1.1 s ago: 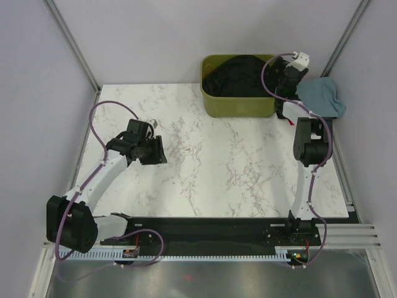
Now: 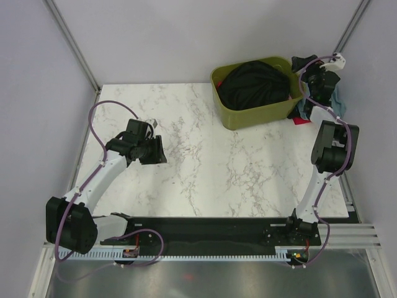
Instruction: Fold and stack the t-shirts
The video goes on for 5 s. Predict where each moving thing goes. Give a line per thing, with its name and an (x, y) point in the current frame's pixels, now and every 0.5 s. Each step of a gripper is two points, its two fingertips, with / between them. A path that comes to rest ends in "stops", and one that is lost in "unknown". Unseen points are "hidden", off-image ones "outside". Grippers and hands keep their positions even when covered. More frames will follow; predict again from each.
olive green bin of dark clothes: (257, 92) (252, 92) (215, 86) (204, 87) stops
stack of folded blue, black and red t-shirts: (311, 100) (311, 100) (311, 100) (311, 100) (311, 100) (311, 100) (311, 100) (304, 97) (294, 95) (288, 94) (288, 94)
robot's right gripper: (294, 58)/(307, 65) (299, 71)/(308, 81) (251, 76)/(258, 84) (276, 63)/(292, 70) (281, 87)/(299, 90) (281, 94)/(296, 95) (289, 95)/(289, 95) (281, 90)/(281, 90) (259, 86)/(264, 87) (266, 80)/(276, 84) (264, 58)/(276, 63)

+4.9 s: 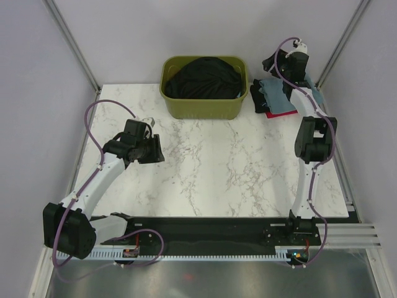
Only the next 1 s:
robot's right gripper: (264, 62)/(275, 67) (240, 71)/(252, 76) (233, 85)/(246, 89)

